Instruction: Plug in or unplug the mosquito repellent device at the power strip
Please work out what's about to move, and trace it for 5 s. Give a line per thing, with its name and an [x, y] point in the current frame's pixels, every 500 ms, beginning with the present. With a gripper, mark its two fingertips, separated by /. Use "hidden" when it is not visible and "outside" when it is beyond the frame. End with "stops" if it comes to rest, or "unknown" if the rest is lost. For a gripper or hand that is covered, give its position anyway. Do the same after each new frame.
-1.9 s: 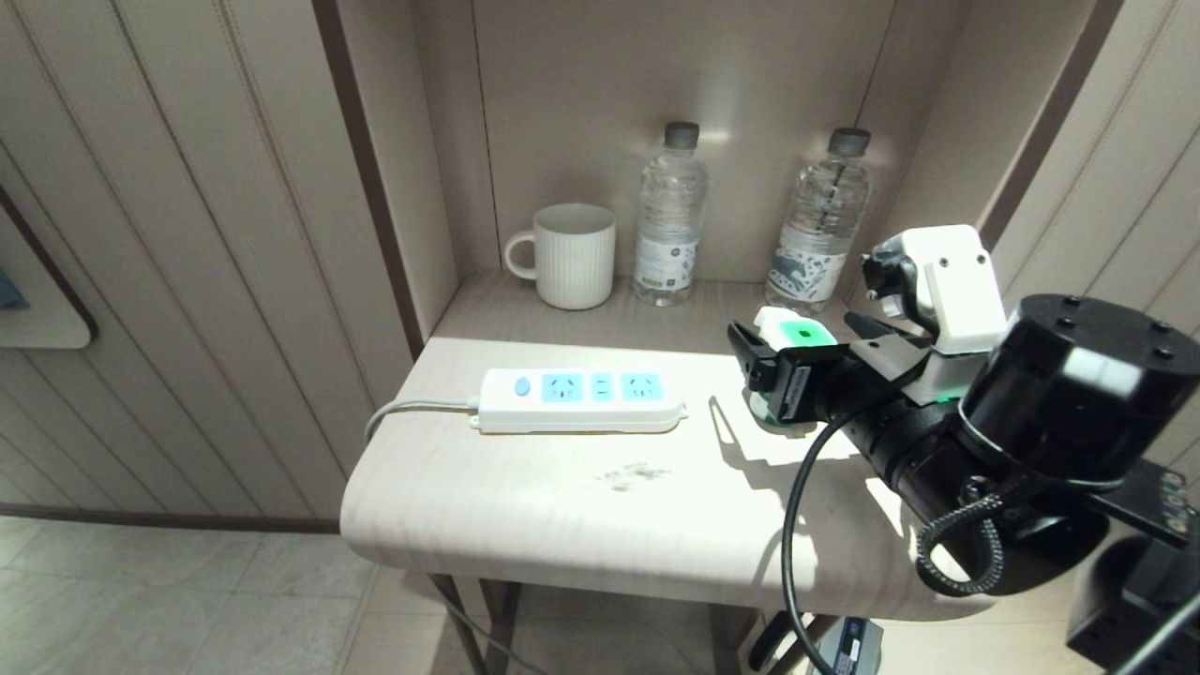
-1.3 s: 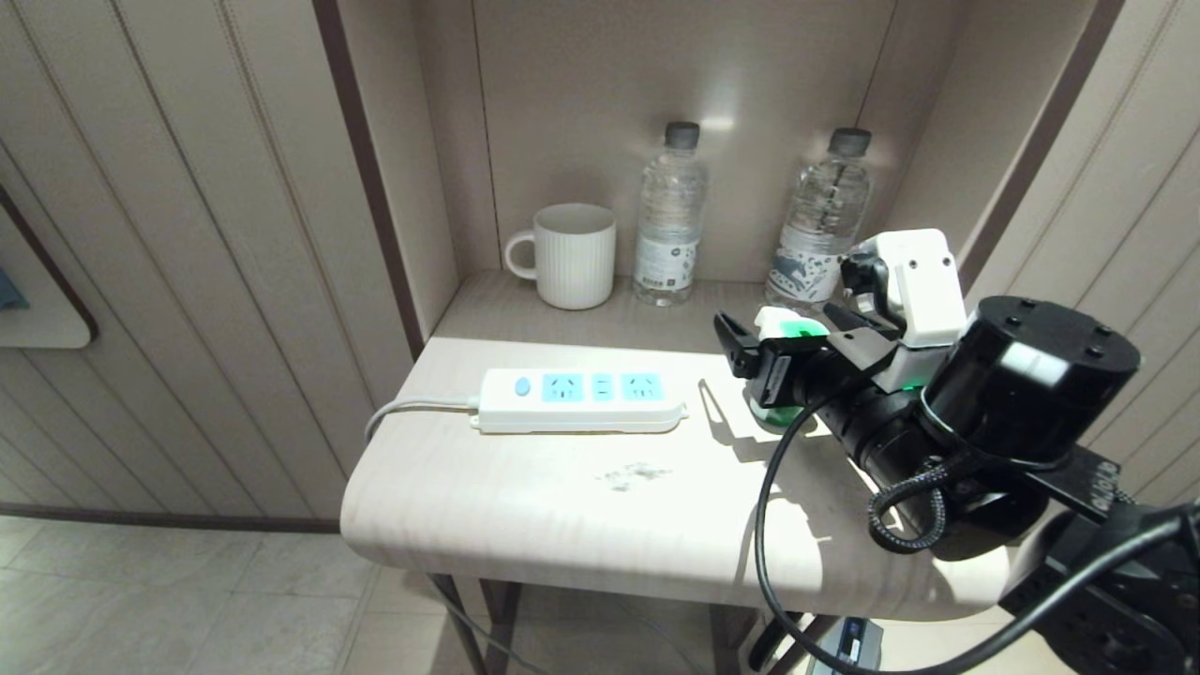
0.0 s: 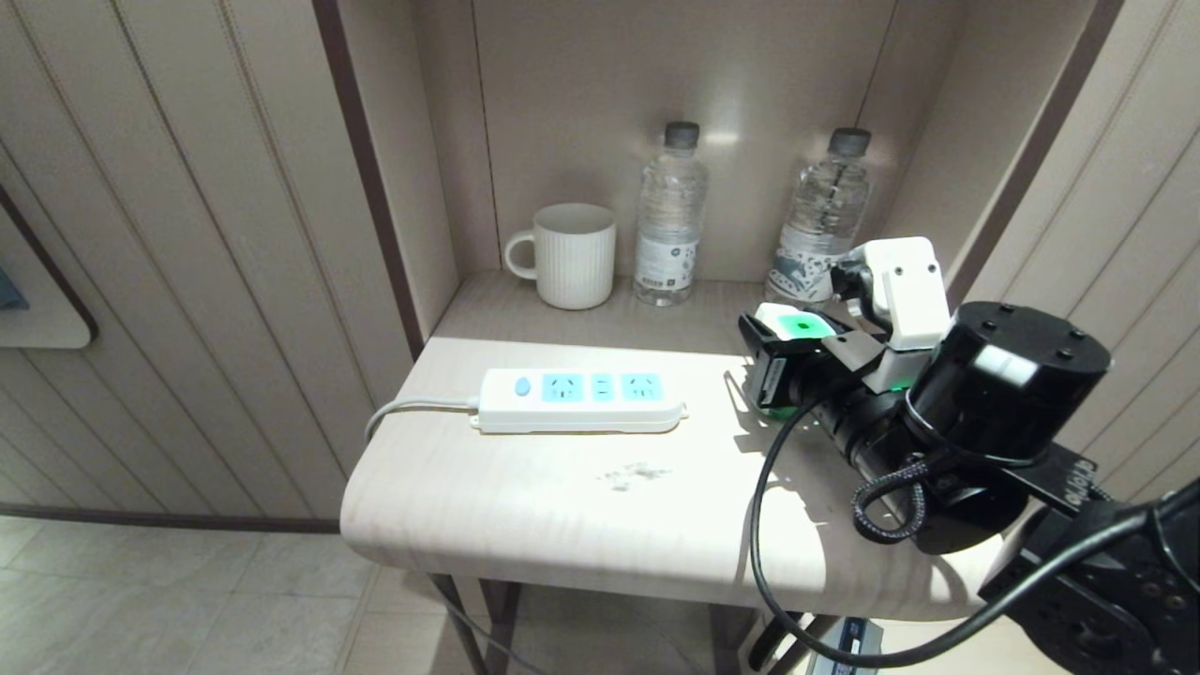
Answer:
green mosquito repellent device: [787, 364] [824, 322] [951, 337] [1069, 422] [1078, 491] [1055, 499] [1012, 511] [964, 528] [901, 538] [822, 546] [738, 554]
white power strip: [579, 399] [579, 399] [579, 399] [579, 399] [579, 399] [579, 419] [579, 464] [579, 508] [579, 535] stops
robot's right gripper: [740, 317]/[799, 313] [762, 280]/[826, 271] [843, 230]/[918, 215] [940, 428]/[993, 388] [916, 487]/[965, 440] [902, 494]/[952, 447] [867, 493]/[919, 448] [820, 504]/[872, 461] [781, 508]/[834, 468] [700, 540]/[747, 501] [661, 567]/[699, 526]

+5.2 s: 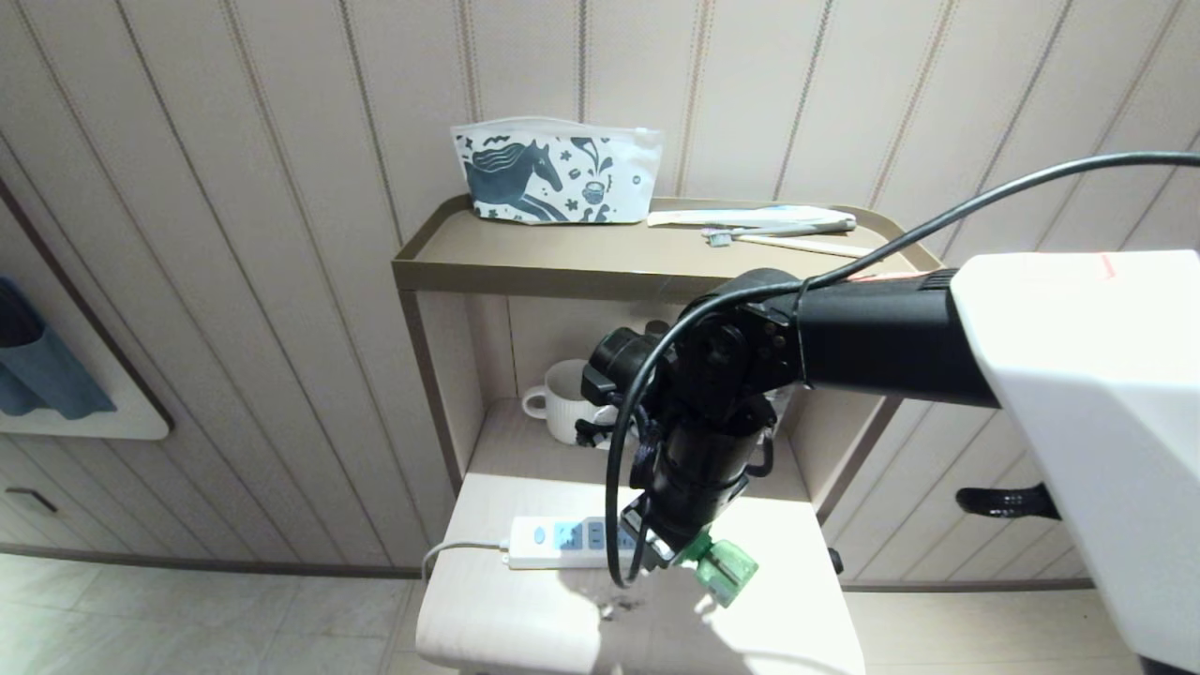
green mosquito repellent device: [705, 557] [665, 560] [654, 566] [651, 557] [651, 552] [650, 549] stops
robot's right gripper: [646, 569]/[683, 530] [609, 558]/[655, 532] [602, 562]/[647, 539] [600, 553]/[643, 532] [600, 544]/[642, 524] [597, 545]/[639, 525] [596, 547]/[638, 527] [593, 542]/[635, 522] [591, 548]/[632, 527] [596, 558]/[635, 536] [601, 561]/[640, 539]

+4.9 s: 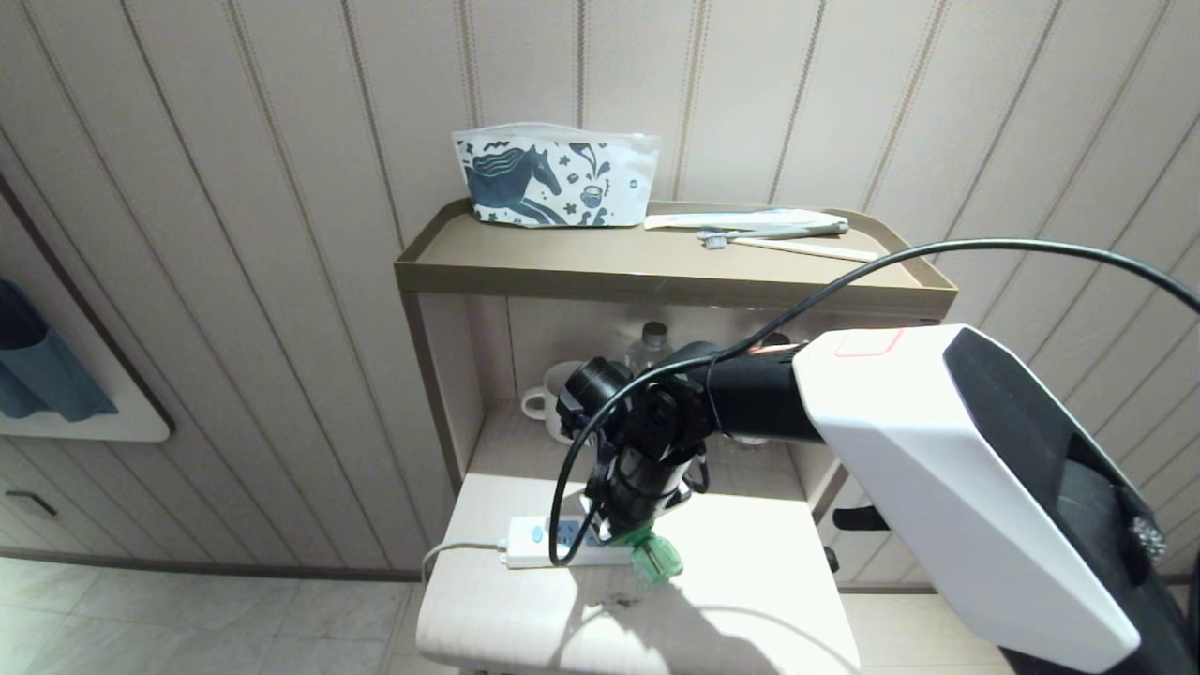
green mosquito repellent device: [643, 546] [641, 544] [643, 542] [645, 540] [647, 547] [644, 541] [642, 540] [641, 539] [645, 538] [653, 546] [668, 561]
robot's right gripper: [600, 560]/[639, 538] [606, 563]/[645, 540] [616, 560]/[654, 538] [632, 567]/[671, 547] [637, 582]/[677, 562] [629, 571]/[668, 551] [626, 573]/[665, 553] [624, 576]/[662, 556] [628, 571]/[666, 550] [640, 589]/[679, 564] [639, 586]/[678, 561]

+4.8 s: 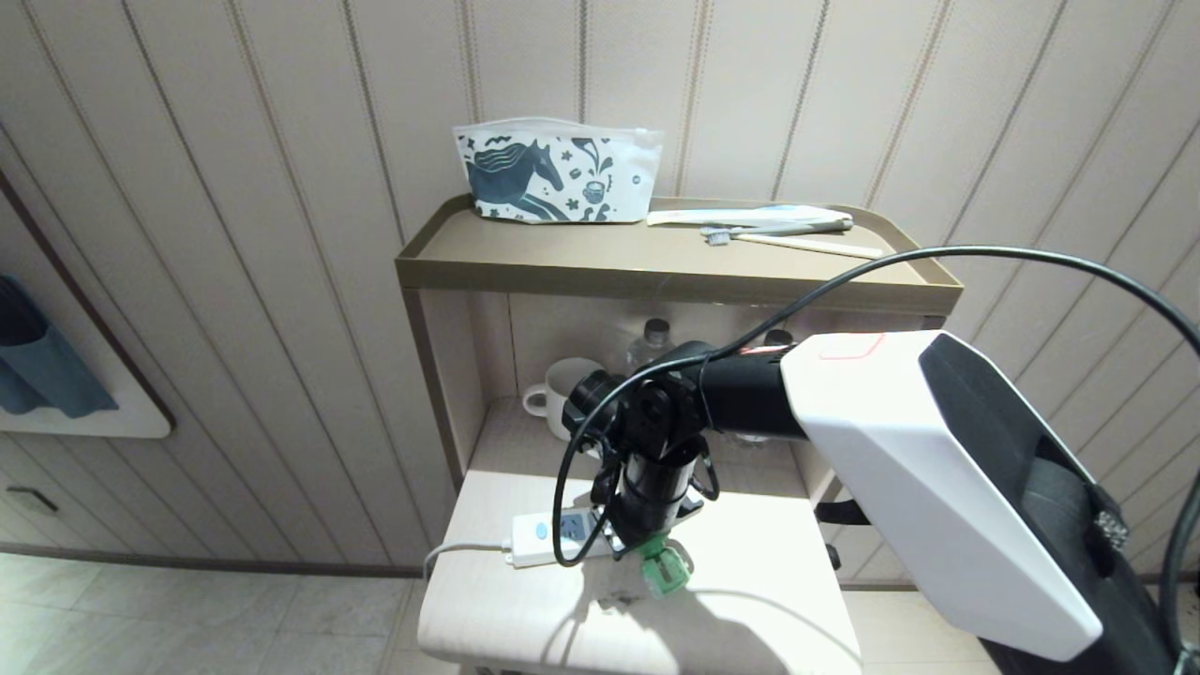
green mosquito repellent device: [658, 553] [684, 574] [705, 588] [708, 587] [707, 586] [707, 583] [708, 583] [706, 581] [705, 578] [705, 574] [703, 567]
white power strip: [585, 533] [604, 554] [619, 571] stops
robot's right gripper: [639, 586]/[677, 562] [645, 585]/[684, 558] [674, 603]/[713, 572] [674, 604]/[708, 569] [667, 603]/[700, 568] [670, 601]/[700, 564] [670, 607]/[699, 568] [669, 609]/[699, 571] [661, 592]/[691, 556] [660, 591]/[691, 555] [648, 596]/[695, 542]

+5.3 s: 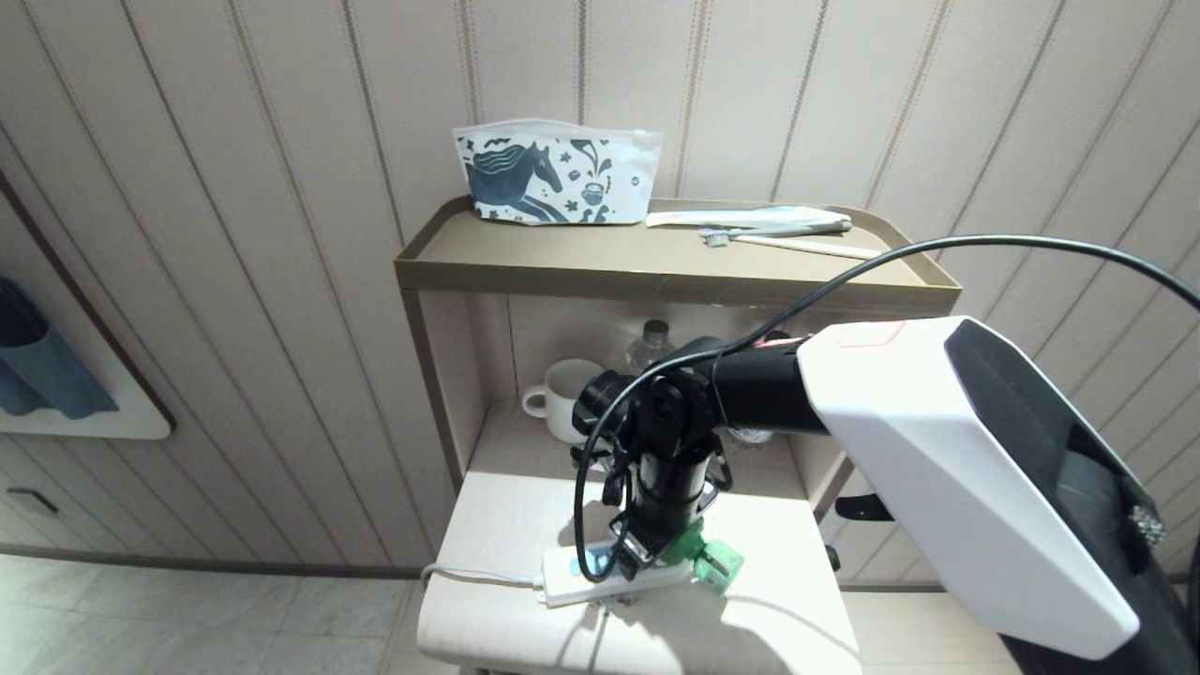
robot's right gripper: [626, 584]/[680, 528] [625, 590]/[686, 532] [610, 583]/[676, 531] [607, 590]/[674, 537] [608, 586]/[677, 530] [633, 563]/[708, 504] [783, 497]/[796, 487] outside outside outside outside

